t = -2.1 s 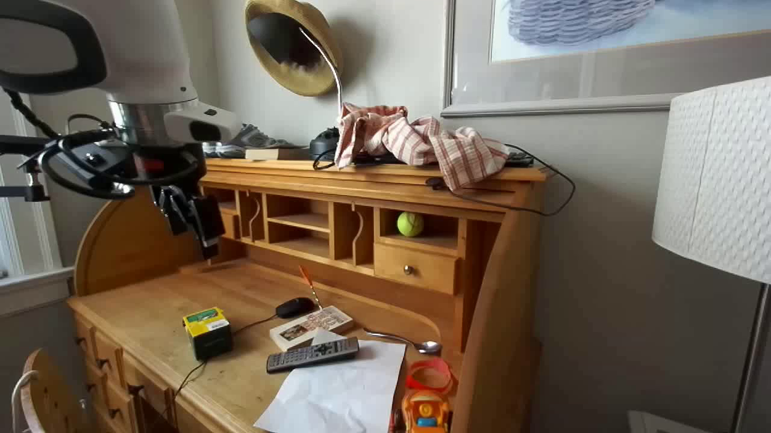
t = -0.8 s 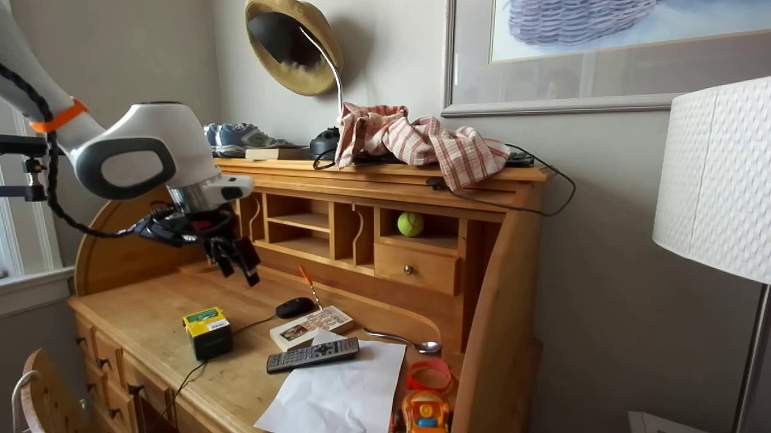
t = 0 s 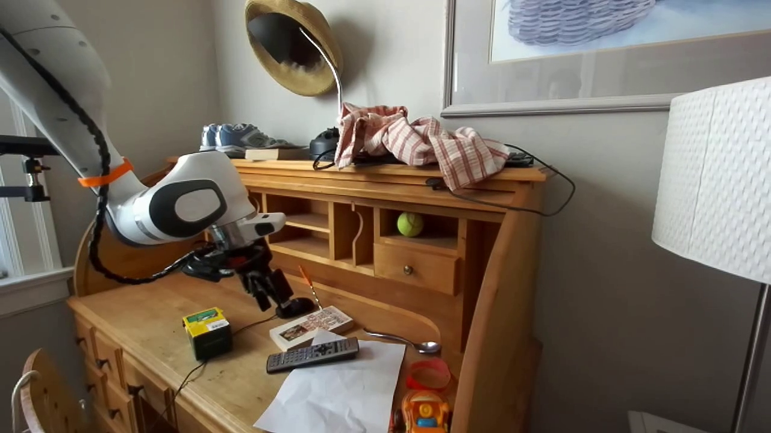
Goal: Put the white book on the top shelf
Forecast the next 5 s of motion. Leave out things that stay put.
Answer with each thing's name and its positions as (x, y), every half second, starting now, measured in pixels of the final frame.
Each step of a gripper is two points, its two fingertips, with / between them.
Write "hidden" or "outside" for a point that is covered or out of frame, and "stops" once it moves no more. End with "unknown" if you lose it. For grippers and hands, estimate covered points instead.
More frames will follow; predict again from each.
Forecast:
gripper: (289, 315)/(268, 309) (286, 311)/(272, 300) (298, 320)/(285, 310) (304, 325)/(290, 317) (313, 328)/(298, 322) (312, 328)/(301, 325) (314, 323)/(309, 321) (306, 314)/(306, 314) (297, 307)/(297, 307) (296, 315)/(287, 311) (302, 316)/(287, 311)

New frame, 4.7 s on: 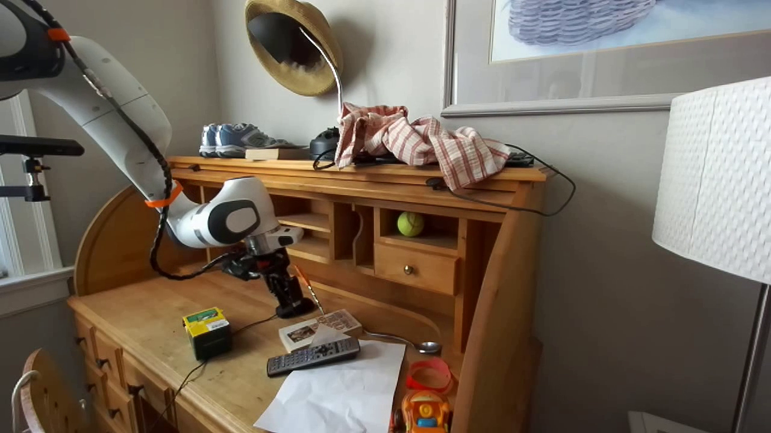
white paperback book: (320, 332) (320, 332) (320, 332) (320, 332) (320, 332) (320, 332) (320, 332) (313, 332) (283, 338) (266, 352) (257, 364)
orange-handled potato masher: (314, 296) (314, 296) (314, 296) (314, 296) hidden hidden (314, 296) (317, 297) (323, 299) (326, 303) (326, 306)
gripper: (299, 313)/(286, 308) (304, 324)/(290, 318) (310, 322)/(303, 313) (324, 321)/(316, 304) (330, 320)/(320, 303) (338, 322)/(324, 306) (332, 318)/(316, 304) (320, 326)/(305, 311) (283, 330)/(266, 315) (268, 348)/(249, 333) (262, 370)/(242, 358)

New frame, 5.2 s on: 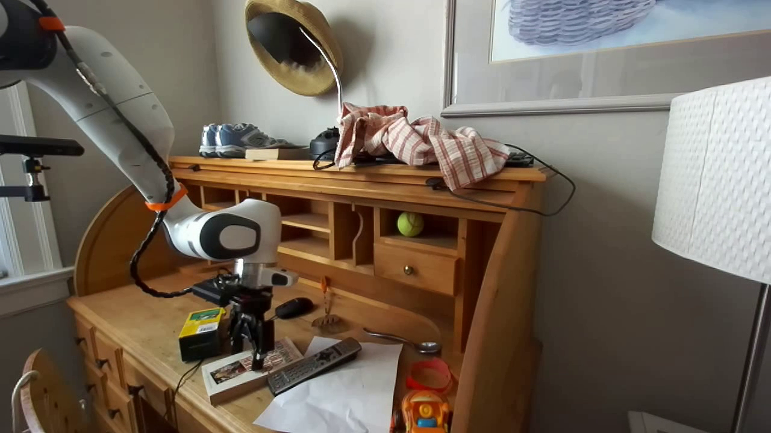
gripper: (258, 371)/(238, 359) (258, 349)/(237, 338) (265, 340)/(245, 328) (274, 336)/(256, 324) (278, 353)/(260, 339) (284, 357)/(257, 339) (289, 357)/(252, 345) (289, 357)/(248, 352) (289, 355)/(248, 350) (291, 350)/(249, 351) (286, 355)/(244, 358)

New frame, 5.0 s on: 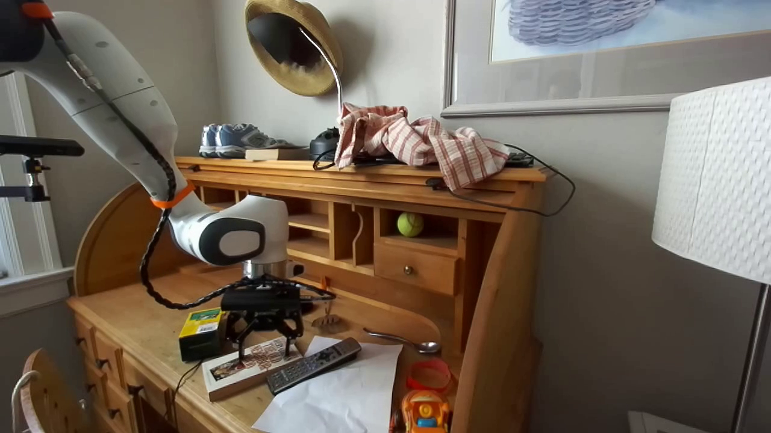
white paperback book: (252, 367) (243, 371) (227, 380) (220, 385) (218, 388) (217, 388) (217, 388) (217, 388) (217, 388) (217, 388) hidden
gripper: (286, 355)/(244, 358) (280, 357)/(236, 366) (266, 369)/(221, 378) (259, 376)/(214, 384) (258, 378)/(211, 384) (255, 366)/(208, 370) (263, 347)/(212, 348) (233, 383)/(184, 372) (223, 394)/(178, 377) outside/(173, 412) outside/(187, 412)

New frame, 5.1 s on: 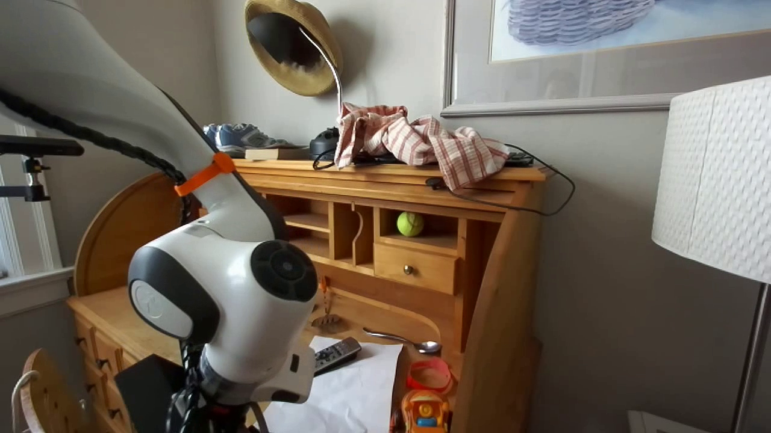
gripper: outside/(192, 409) outside/(188, 413) outside/(183, 424) outside/(183, 427) outside/(180, 419) outside/(180, 406) outside/(182, 396) outside/(180, 390) (187, 419)/(182, 396) (174, 417)/(172, 405) (157, 399)/(153, 386)

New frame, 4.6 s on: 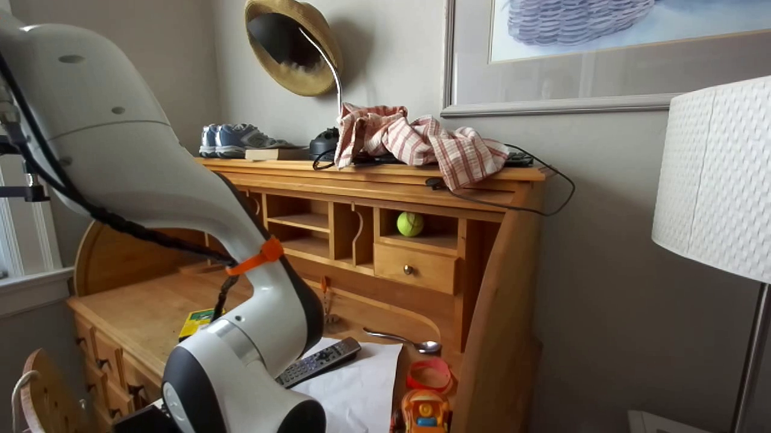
white paperback book: (214, 386) hidden (187, 274) (192, 241) (196, 206) (200, 161) (212, 144) (214, 139) (222, 127) (229, 115) (230, 118)
gripper: (168, 420)/(166, 408) (159, 382)/(155, 369) (164, 289)/(159, 278) (166, 245)/(161, 233) (180, 222)/(174, 212) (186, 173)/(180, 164) (201, 160)/(195, 151) (201, 151)/(198, 143) (209, 127)/(206, 119) (219, 132)/(216, 125) (221, 135)/(218, 127)

